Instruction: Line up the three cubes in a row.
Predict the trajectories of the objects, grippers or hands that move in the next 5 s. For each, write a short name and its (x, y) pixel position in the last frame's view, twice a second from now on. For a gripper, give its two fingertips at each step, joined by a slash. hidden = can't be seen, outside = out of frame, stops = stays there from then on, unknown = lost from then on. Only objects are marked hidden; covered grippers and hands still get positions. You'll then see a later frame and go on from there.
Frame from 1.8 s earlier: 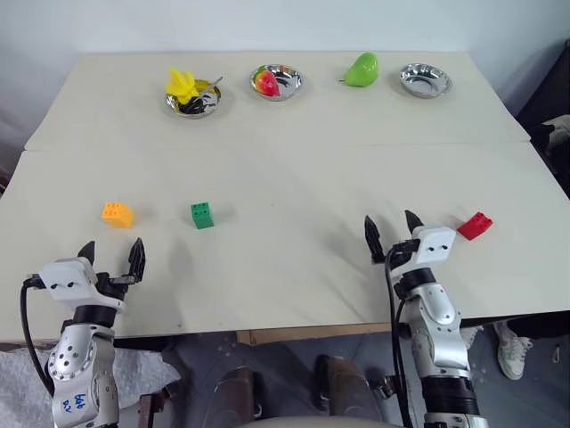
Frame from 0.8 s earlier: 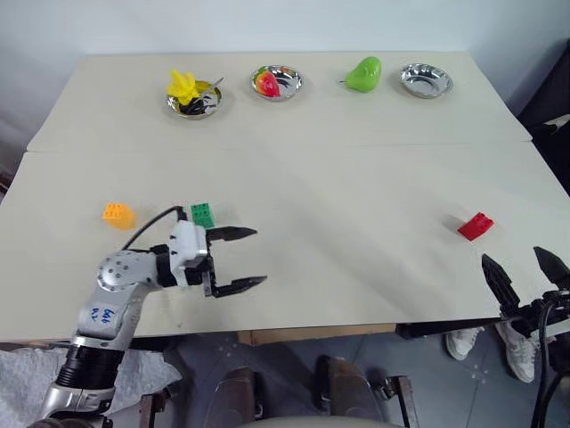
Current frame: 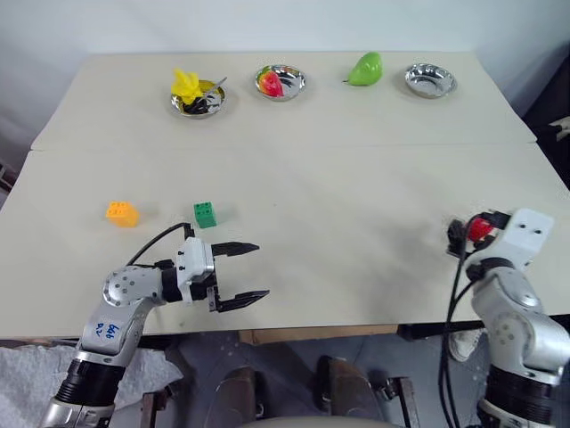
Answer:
red toy brick: (479, 227) (418, 208) (368, 209) (347, 223) (346, 221) (346, 221) (349, 222) (353, 222) (355, 223) (359, 224) (360, 224)
green toy brick: (205, 215) (202, 216) (200, 217) (200, 217) (200, 217) (200, 217) (204, 216) (208, 214) (212, 213) (219, 213) (241, 218)
orange toy brick: (122, 214) (118, 216) (116, 217) (116, 217) (116, 217) (116, 217) (120, 215) (125, 212) (130, 210) (134, 209) (135, 207)
left gripper: (260, 247)/(271, 292) (253, 244)/(265, 288) (245, 242)/(260, 285) (238, 241)/(254, 283) (230, 237)/(246, 280) (130, 251)/(168, 273) (135, 241)/(175, 255) (171, 225)/(208, 235) (202, 210)/(239, 215) (208, 211)/(232, 211) (237, 213)/(253, 223)
right gripper: (455, 220)/(491, 214) (406, 206)/(428, 198) (365, 211)/(374, 199) (347, 229)/(346, 210) (346, 233)/(346, 208) (359, 235)/(360, 195) (362, 248)/(365, 204) (363, 265)/(368, 220) (363, 278)/(370, 232) (362, 278)/(370, 233) (370, 288)/(381, 243)

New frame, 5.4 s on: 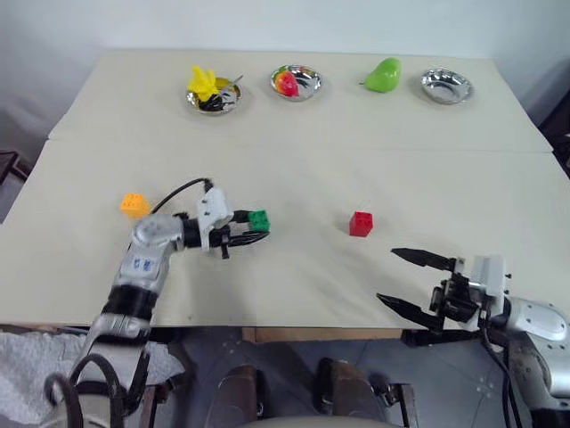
green toy brick: (258, 222) (286, 219) (304, 221) (299, 221) (292, 221) (291, 221) (294, 221) (294, 221) (295, 221) stops
orange toy brick: (135, 206) (134, 207) (133, 208) (132, 208) hidden hidden (122, 216) (121, 216) (124, 214) (128, 212) (149, 209)
left gripper: (259, 215)/(270, 233) (285, 211)/(295, 231) (303, 214)/(311, 234) (301, 209)/(307, 238) (257, 193)/(267, 228) (174, 220)/(200, 246) (87, 264)/(132, 269) (77, 241)/(123, 240) (97, 225)/(140, 224) (115, 211)/(152, 209) (140, 207)/(161, 207)
right gripper: (376, 295)/(390, 251) (388, 298)/(406, 255) (394, 299)/(415, 258) (395, 297)/(415, 256) (380, 287)/(397, 245) (356, 276)/(368, 231) (335, 273)/(340, 225) (330, 280)/(334, 232) (330, 283)/(334, 236) (330, 285)/(334, 239) (336, 286)/(342, 240)

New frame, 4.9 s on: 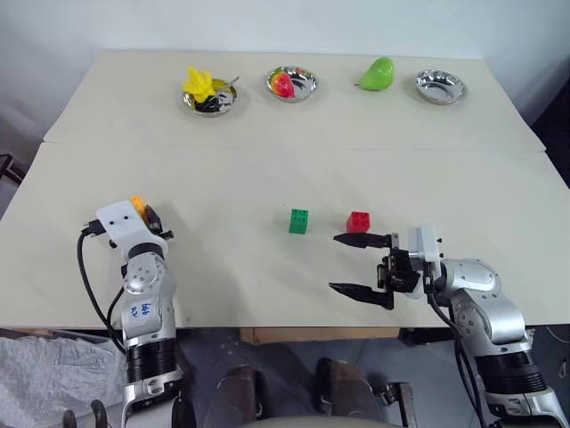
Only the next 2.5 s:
orange toy brick: (134, 210) (208, 208) (265, 223) (249, 219) (245, 219) (243, 219)
left gripper: (125, 209)/(147, 205) (203, 202)/(217, 217) (265, 215)/(271, 234) (248, 212)/(254, 230) (233, 209)/(240, 236) (224, 208)/(231, 242)
right gripper: (329, 284)/(333, 238) (366, 291)/(377, 248) (376, 295)/(395, 252) (378, 294)/(398, 251) (377, 289)/(397, 246) (376, 286)/(395, 243)

